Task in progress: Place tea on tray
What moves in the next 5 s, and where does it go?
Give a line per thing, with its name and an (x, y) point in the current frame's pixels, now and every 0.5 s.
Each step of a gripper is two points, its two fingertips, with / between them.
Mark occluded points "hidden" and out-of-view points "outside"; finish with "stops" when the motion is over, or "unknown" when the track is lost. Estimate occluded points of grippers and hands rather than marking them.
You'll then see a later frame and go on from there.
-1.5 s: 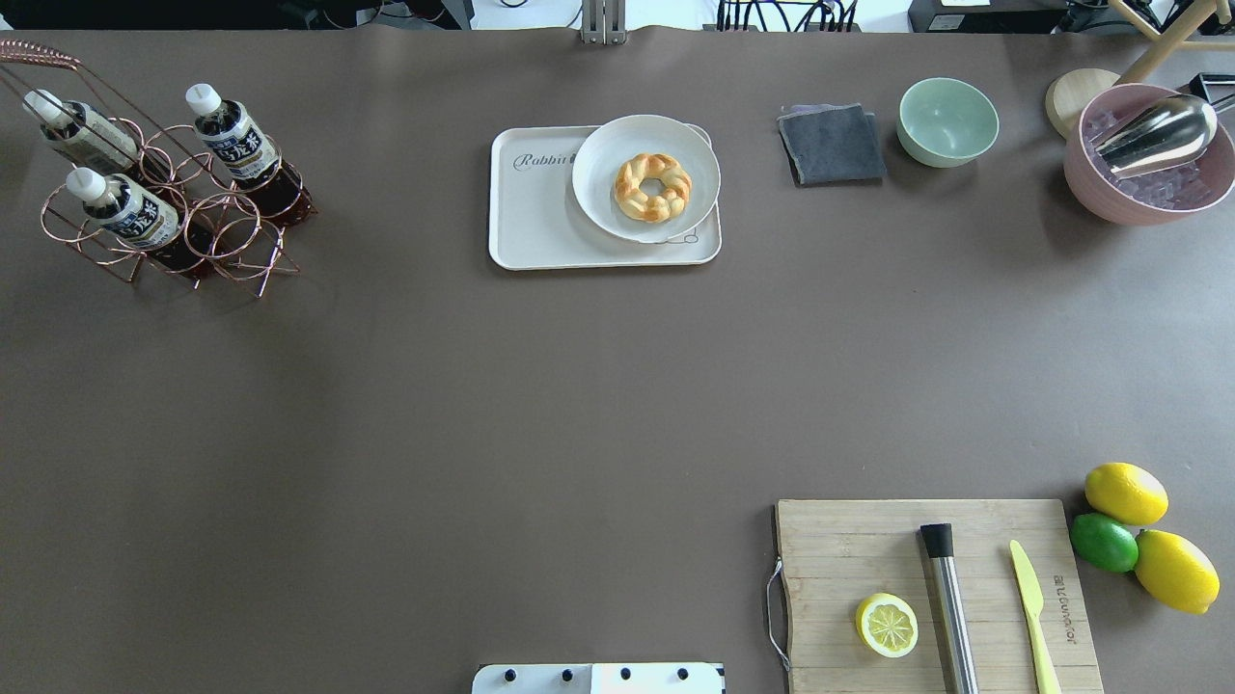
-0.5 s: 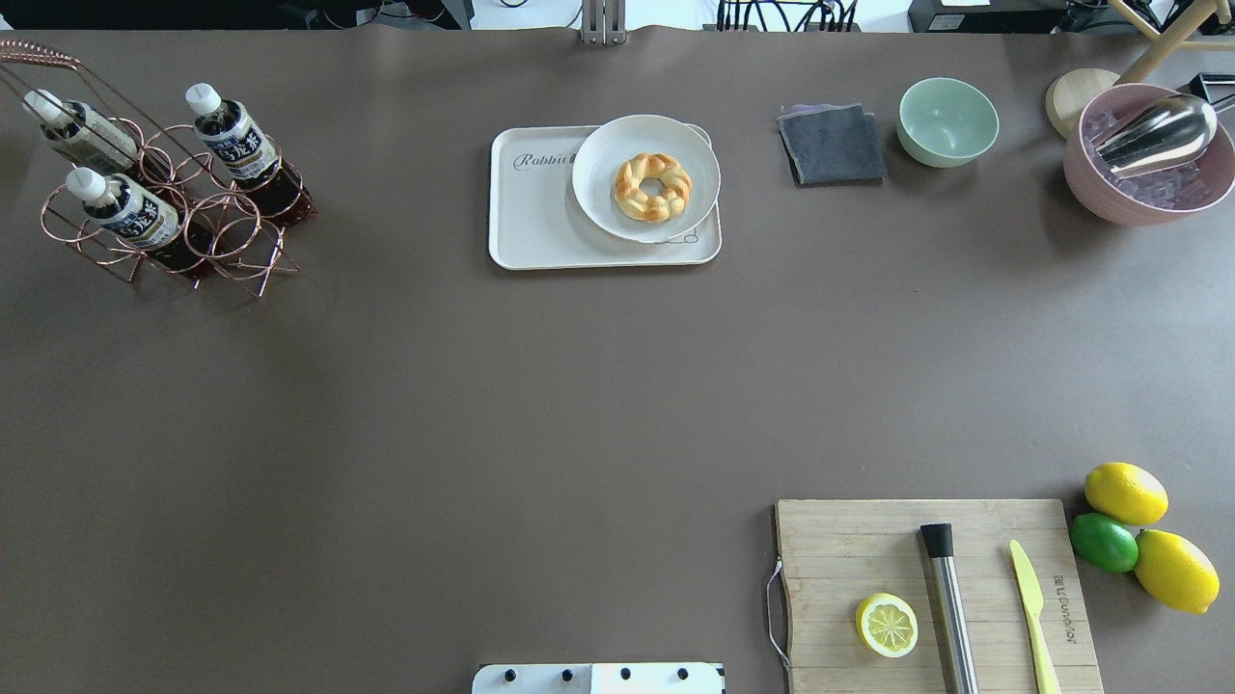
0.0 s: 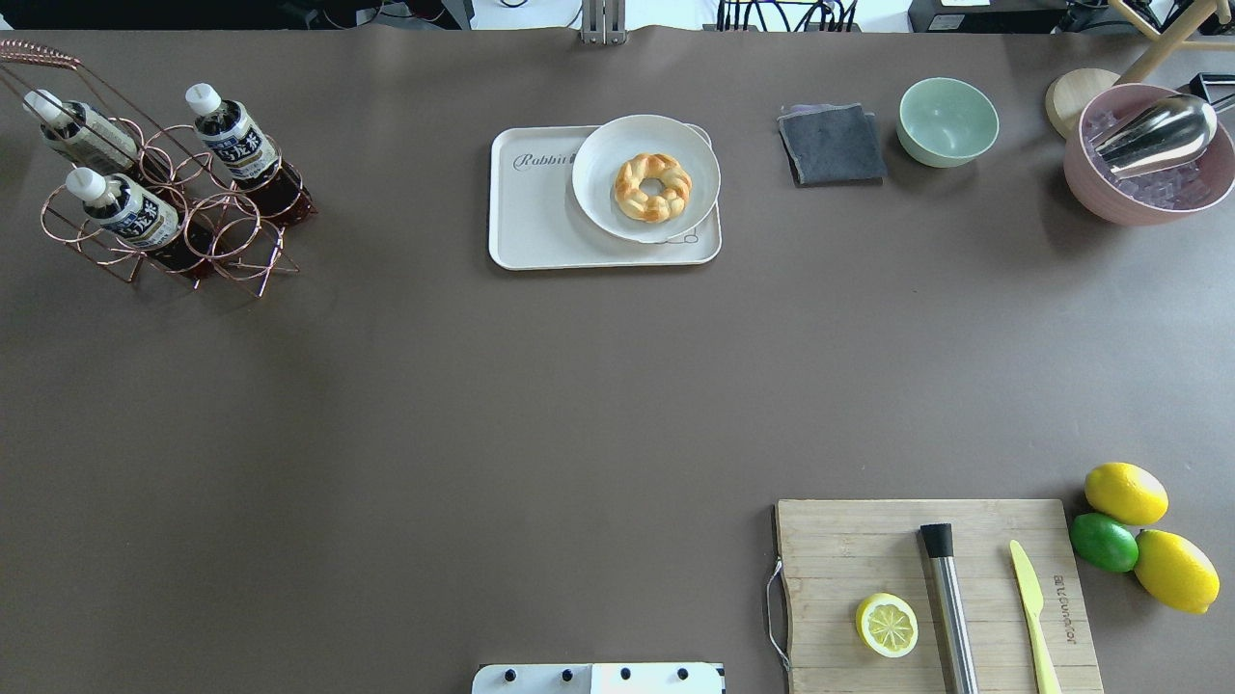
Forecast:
tea bottle with white cap: (145, 222) (145, 222) (145, 222) (145, 222) (145, 222) (145, 222) (145, 222) (145, 222) (145, 222) (146, 221) (133, 199)
robot's left gripper: outside outside outside outside outside outside outside/(19, 183) (18, 167)/(93, 182) (49, 168)/(117, 182) (80, 175)/(106, 180) (73, 158)/(99, 163)

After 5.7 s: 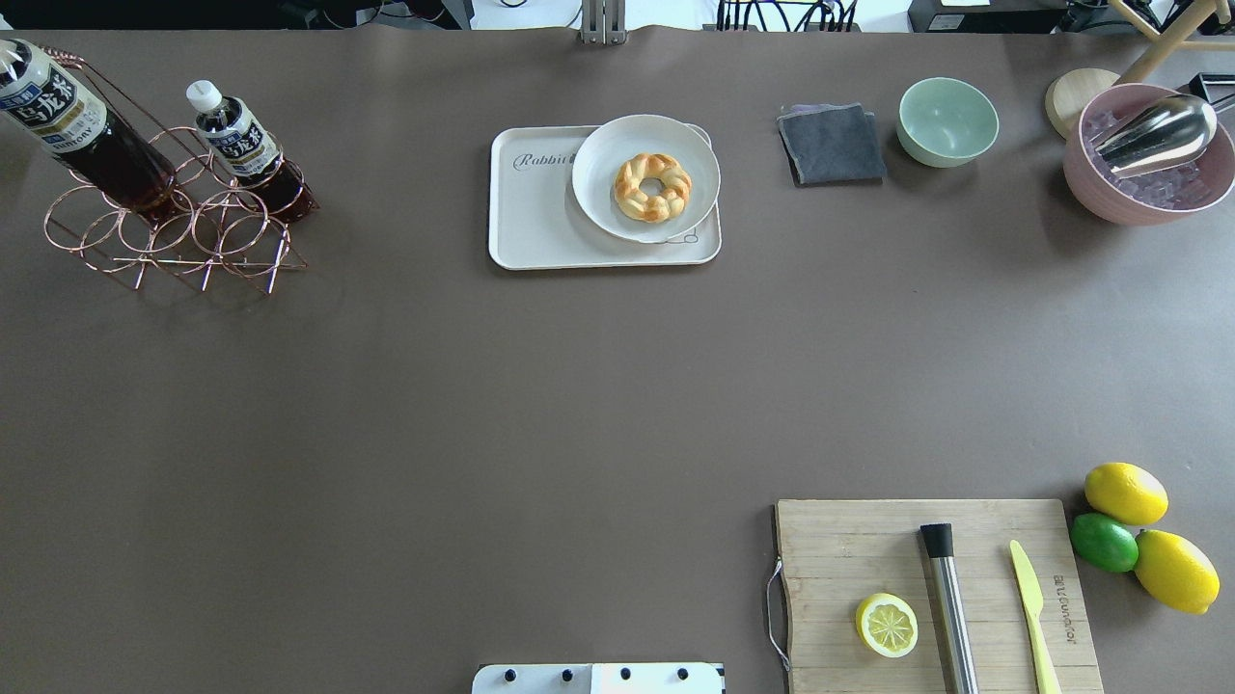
tea bottle with white cap: (87, 129) (231, 173) (433, 270) (547, 369) (574, 412) (577, 418) (579, 424) stops
robot's left gripper: outside (130, 62)/(165, 59) (373, 188)/(407, 187) (518, 314)/(551, 315) (540, 359)/(572, 360) (547, 374)/(579, 375) (548, 379)/(580, 381) (548, 381)/(580, 383) (538, 380)/(595, 383) (474, 329)/(544, 330) (272, 242)/(348, 251)
robot's right gripper: outside outside outside outside outside outside outside outside (1208, 264)/outside (986, 248)/(1059, 243) (760, 278)/(841, 280)

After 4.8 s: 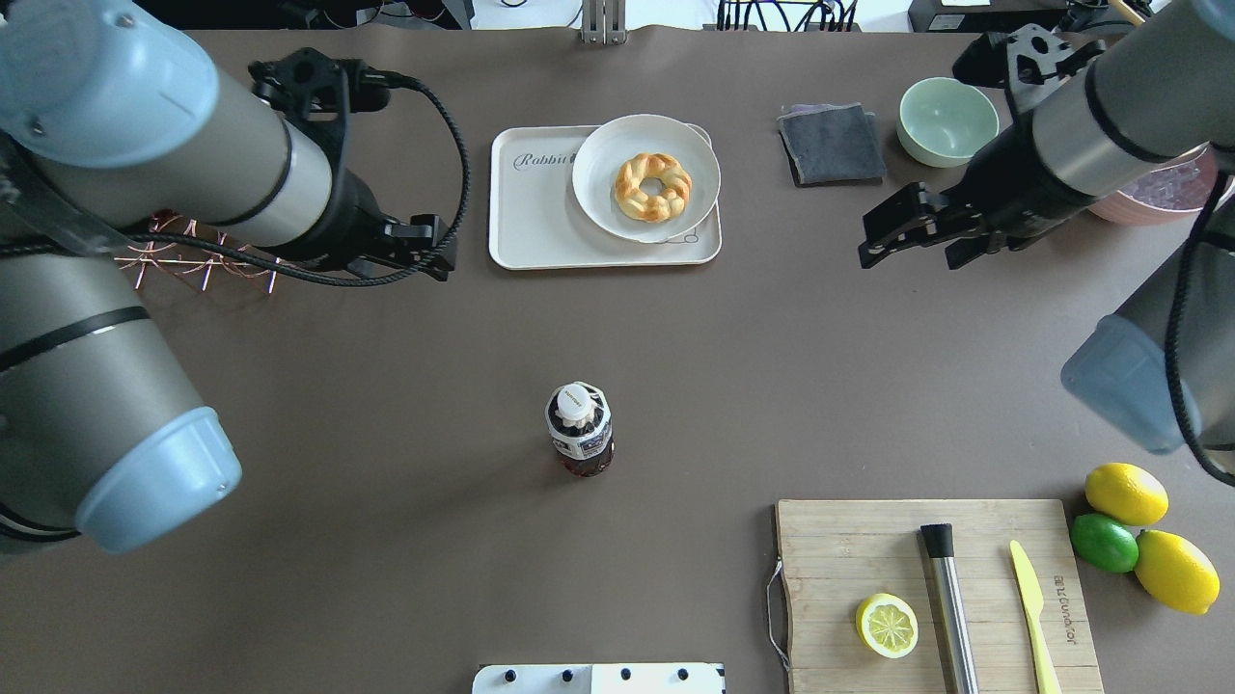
tea bottle with white cap: (581, 428) (581, 428) (581, 428) (581, 428) (581, 428) (581, 428) (558, 381) (527, 247) hidden (523, 140) (525, 147)
robot's left gripper: (364, 270)/(435, 274) (184, 221)/(268, 236) (99, 215)/(184, 234) (92, 214)/(177, 233) (84, 223)/(167, 242) (78, 230)/(161, 249) (77, 231)/(160, 249) (49, 230)/(133, 248) (24, 237)/(108, 255) (25, 237)/(109, 254) (12, 231)/(97, 248)
robot's right gripper: (848, 264)/(928, 264) (661, 273)/(749, 278) (579, 324)/(671, 328) (556, 372)/(645, 373) (543, 391)/(623, 393) (547, 397)/(592, 399) (535, 354)/(568, 355) (501, 171)/(532, 176) (498, 84)/(526, 89) (494, 87)/(524, 93) (459, 68)/(535, 83)

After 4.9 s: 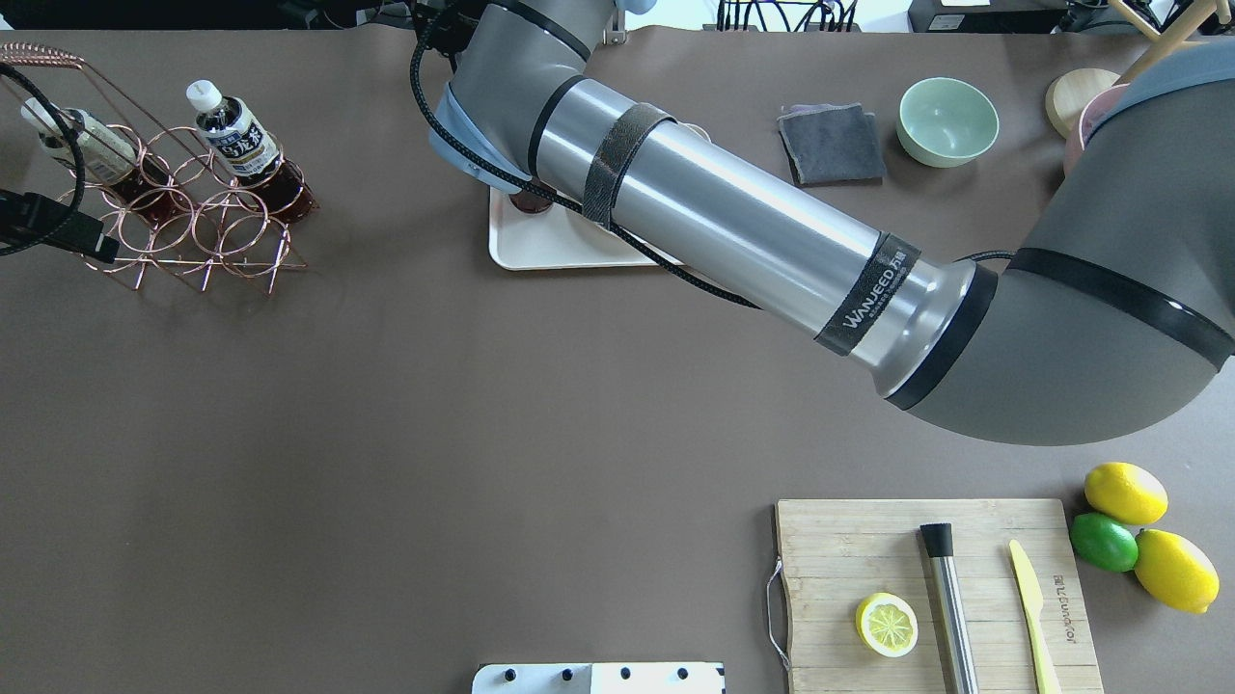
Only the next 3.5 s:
robot's left gripper: (21, 236)/(105, 253) outside outside outside outside outside outside outside
robot's right gripper: (461, 76)/(531, 90) (579, 35)/(665, 46) (888, 95)/(970, 86) (1222, 158)/outside outside outside outside outside

